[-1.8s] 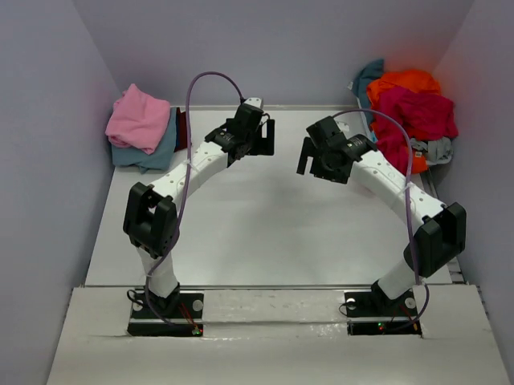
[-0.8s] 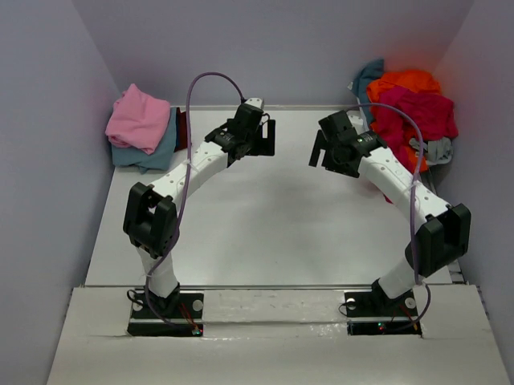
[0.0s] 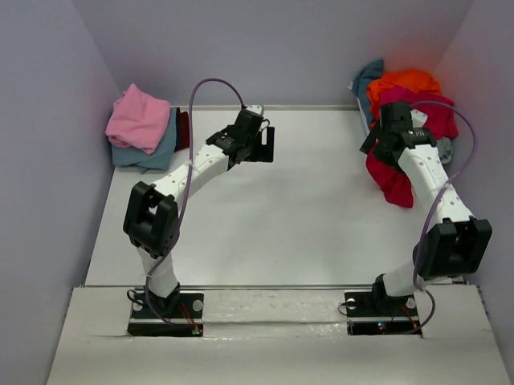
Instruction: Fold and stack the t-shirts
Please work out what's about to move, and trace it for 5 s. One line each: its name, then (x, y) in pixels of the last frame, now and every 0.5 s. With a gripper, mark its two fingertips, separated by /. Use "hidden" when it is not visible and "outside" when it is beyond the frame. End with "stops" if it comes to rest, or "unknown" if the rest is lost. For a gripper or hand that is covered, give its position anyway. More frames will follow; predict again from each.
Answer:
crimson t-shirt: (406, 136) (406, 136) (406, 136) (406, 136) (406, 137) (405, 137) (390, 145) (383, 148) (376, 146) (354, 144) (316, 152)
robot's left gripper: (244, 154)/(269, 156) (245, 154)/(269, 156) (245, 154)/(269, 156) (245, 154)/(269, 156) (244, 154)/(269, 156) (242, 158)/(267, 161) (239, 162)/(264, 164) (250, 181)/(275, 185) (245, 182)/(271, 185) (234, 175)/(261, 176) (232, 169)/(258, 168)
robot's right gripper: (372, 153)/(397, 167) (380, 129)/(405, 144) (376, 125)/(400, 140) (372, 140)/(395, 153) (378, 141)/(390, 148) (383, 149)/(383, 149) (372, 149)/(372, 149) (360, 184)/(360, 184) (337, 146)/(337, 146) (307, 125)/(307, 125) (280, 114)/(280, 114)

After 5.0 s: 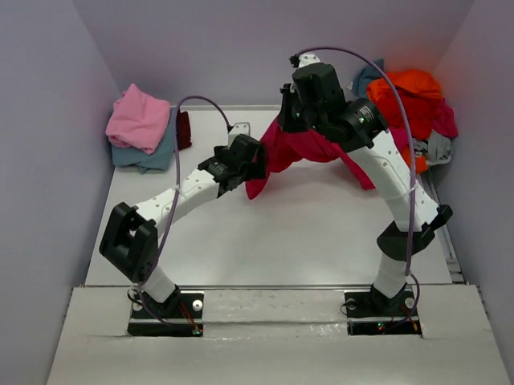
crimson t-shirt: (315, 152) (285, 182) (286, 190) (288, 197) (280, 200) (268, 217) (272, 220) (280, 215) stops
robot's left gripper: (232, 170)/(258, 169) (226, 162)/(253, 158) (220, 163)/(247, 159) (218, 162)/(245, 158) (206, 158)/(234, 151) (189, 153)/(218, 143) (200, 165)/(228, 157) (207, 179)/(234, 172) (215, 180)/(241, 174) (227, 186)/(253, 182) (242, 198)/(267, 198)
robot's right gripper: (279, 117)/(279, 117) (272, 135)/(272, 135) (279, 152)/(279, 152) (282, 150)/(282, 150) (257, 160)/(257, 160) (248, 177)/(248, 177) (275, 164)/(275, 164) (296, 167)/(296, 167) (293, 145)/(293, 145) (280, 166)/(303, 168) (291, 206)/(308, 208)

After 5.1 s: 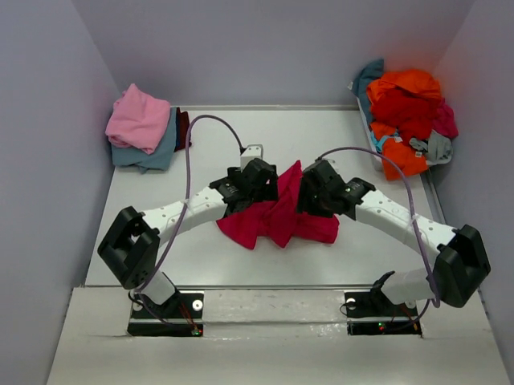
crimson t-shirt: (280, 212) (280, 212) (280, 212) (280, 212) (280, 212) (280, 212) (278, 213) (273, 213) (264, 207) (249, 201) (237, 202)
robot's left gripper: (247, 191)/(272, 190) (261, 183)/(286, 186) (273, 193)/(297, 199) (286, 194)/(309, 202) (288, 202)/(310, 209) (294, 204)/(302, 206) (281, 199)/(281, 199) (262, 184)/(262, 184) (254, 170)/(254, 170) (243, 163)/(243, 163) (221, 162)/(221, 162)
robot's right gripper: (296, 208)/(313, 211) (298, 211)/(312, 214) (308, 217)/(321, 222) (305, 224)/(318, 228) (300, 230)/(312, 233) (295, 232)/(307, 235) (285, 235)/(298, 237) (266, 225)/(279, 227) (271, 237)/(284, 238) (279, 238)/(292, 239) (278, 240)/(292, 241)

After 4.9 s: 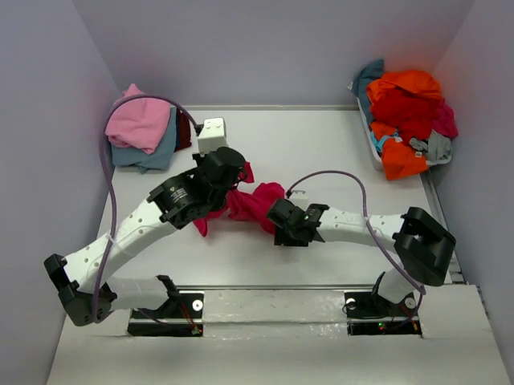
crimson t-shirt: (239, 202) (234, 203) (229, 205) (234, 206) (246, 208) (254, 214) (251, 216) (242, 207) (258, 211) (277, 217) (280, 218)
robot's left gripper: (223, 162)/(223, 162) (217, 163)/(217, 163) (216, 164)/(216, 164) (209, 167)/(209, 167) (195, 170)/(195, 170) (183, 174)/(183, 174) (184, 173)/(184, 173) (163, 170)/(163, 170) (160, 169)/(181, 164) (152, 172)/(183, 165) (211, 173)/(235, 170)
robot's right gripper: (279, 240)/(293, 241) (265, 229)/(279, 229) (257, 216)/(268, 216) (270, 214)/(270, 214) (309, 190)/(309, 190) (328, 192)/(328, 192) (332, 197)/(332, 197) (339, 182)/(339, 182) (331, 175)/(331, 175) (337, 167)/(337, 167) (335, 170)/(335, 170)

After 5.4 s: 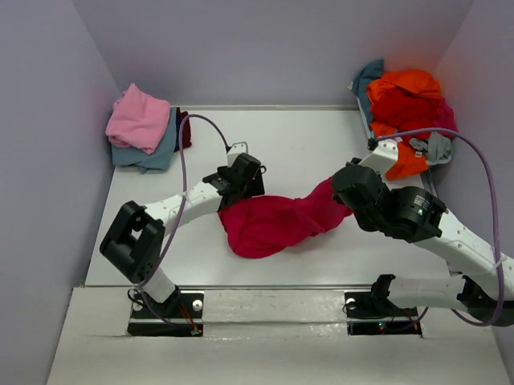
crimson t-shirt: (280, 220) (280, 220) (280, 221) (280, 222) (274, 217) (268, 213) (262, 205) (266, 184) (273, 170) (268, 180) (265, 208)
robot's left gripper: (237, 189)/(258, 186) (248, 189)/(267, 187) (256, 187)/(273, 186) (268, 208)/(275, 208) (264, 198)/(264, 198) (229, 171)/(229, 171) (198, 177)/(198, 177) (186, 165)/(186, 165) (182, 146)/(182, 146) (174, 146)/(174, 146) (210, 173)/(210, 173)
robot's right gripper: (338, 177)/(339, 177) (336, 180)/(336, 180) (335, 180)/(335, 181) (330, 181)/(331, 181) (330, 181)/(331, 181) (331, 182)/(332, 182) (353, 174)/(353, 174) (362, 141)/(362, 141) (376, 108)/(377, 108) (374, 115)/(374, 115) (334, 150)/(334, 150)

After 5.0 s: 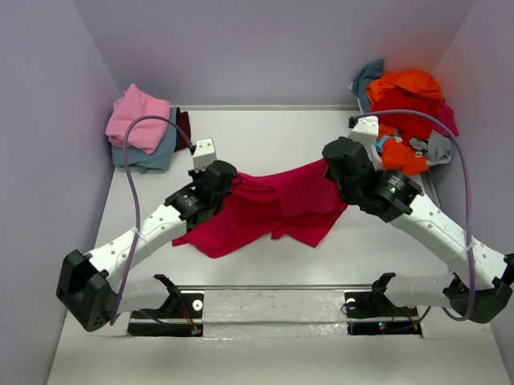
crimson t-shirt: (265, 209) (261, 202) (263, 191) (266, 179) stops
robot's left gripper: (211, 177)/(211, 177) (213, 172)/(215, 171) (217, 146)/(217, 146) (208, 141)/(227, 133) (208, 148)/(230, 140) (211, 204)/(232, 197) (208, 214)/(229, 206) (200, 207)/(222, 198) (172, 210)/(196, 202) (173, 214)/(196, 207) (180, 213)/(199, 208)
robot's right gripper: (335, 158)/(336, 158) (326, 155)/(326, 155) (324, 127)/(324, 127) (312, 126)/(326, 130) (316, 141)/(339, 148) (300, 206)/(320, 209) (289, 221)/(309, 223) (291, 221)/(311, 223) (298, 223)/(319, 225) stops

